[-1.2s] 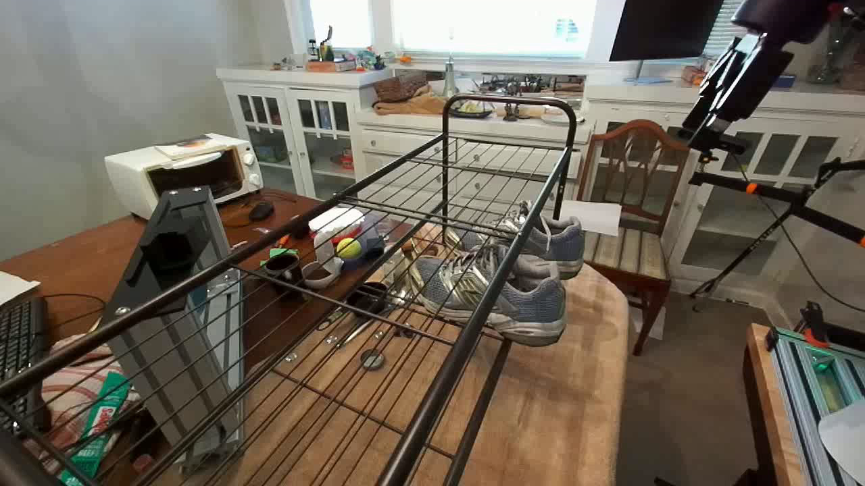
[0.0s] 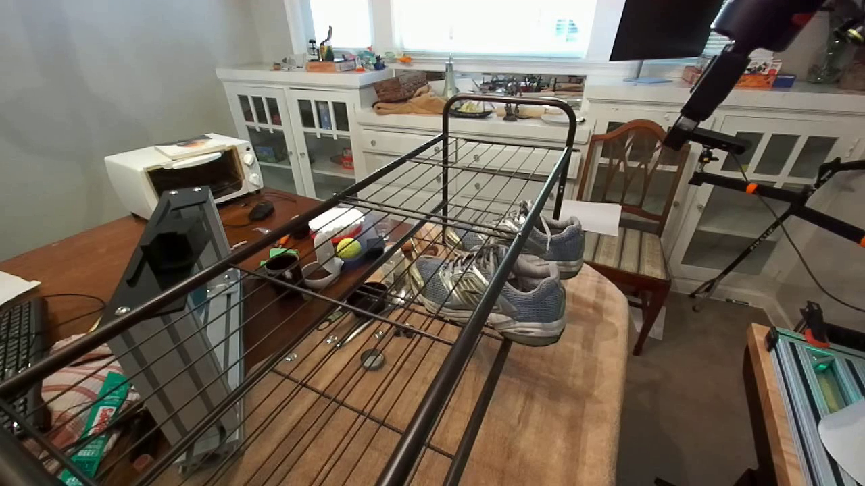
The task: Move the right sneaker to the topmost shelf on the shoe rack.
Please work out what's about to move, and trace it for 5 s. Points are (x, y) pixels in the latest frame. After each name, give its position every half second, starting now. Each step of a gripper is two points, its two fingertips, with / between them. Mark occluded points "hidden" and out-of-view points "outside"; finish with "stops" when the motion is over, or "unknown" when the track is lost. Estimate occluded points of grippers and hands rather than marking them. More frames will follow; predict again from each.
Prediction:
gray and blue sneaker: (528, 243) (528, 243) (528, 243) (528, 243) (528, 243) (528, 243) (529, 243) (530, 243) (537, 242) (548, 243) (566, 238)
gripper: (677, 131)/(668, 148) (633, 152)/(611, 166) (619, 178)/(597, 193) (610, 185)/(589, 200) (596, 195)/(573, 209) (588, 208)/(565, 224) (581, 217)/(556, 232) (575, 232)/(559, 240) (575, 240)/(570, 243) (592, 245)/(587, 247) (607, 237)/(602, 240)

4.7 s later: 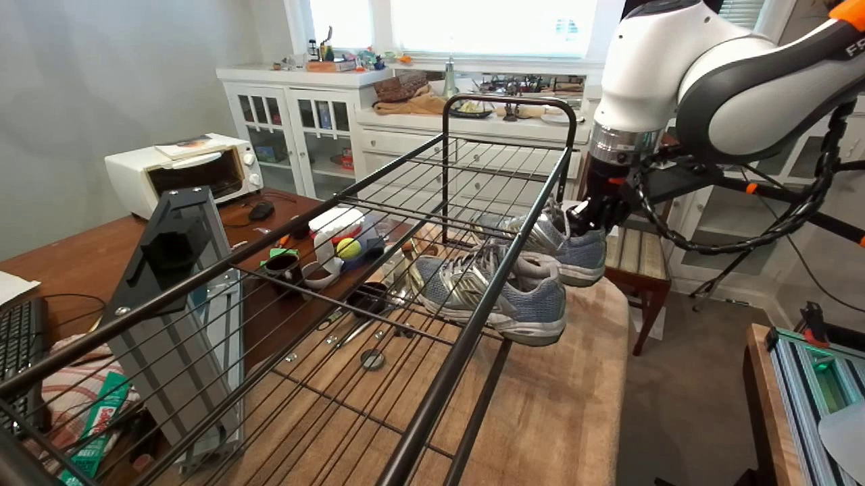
gray and blue sneaker: (551, 243) (573, 235) (617, 214) (663, 192) (690, 156) (670, 113) (592, 93) (551, 105) (524, 117) (511, 131) (511, 140)
gripper: (595, 245)/(590, 247) (623, 232)/(617, 235) (678, 212)/(673, 216) (727, 178)/(723, 182) (760, 140)/(757, 143) (736, 106)/(733, 109) (652, 98)/(648, 99) (606, 111)/(603, 112) (574, 116)/(570, 118) (560, 124)/(552, 128) (563, 98)/(538, 106)

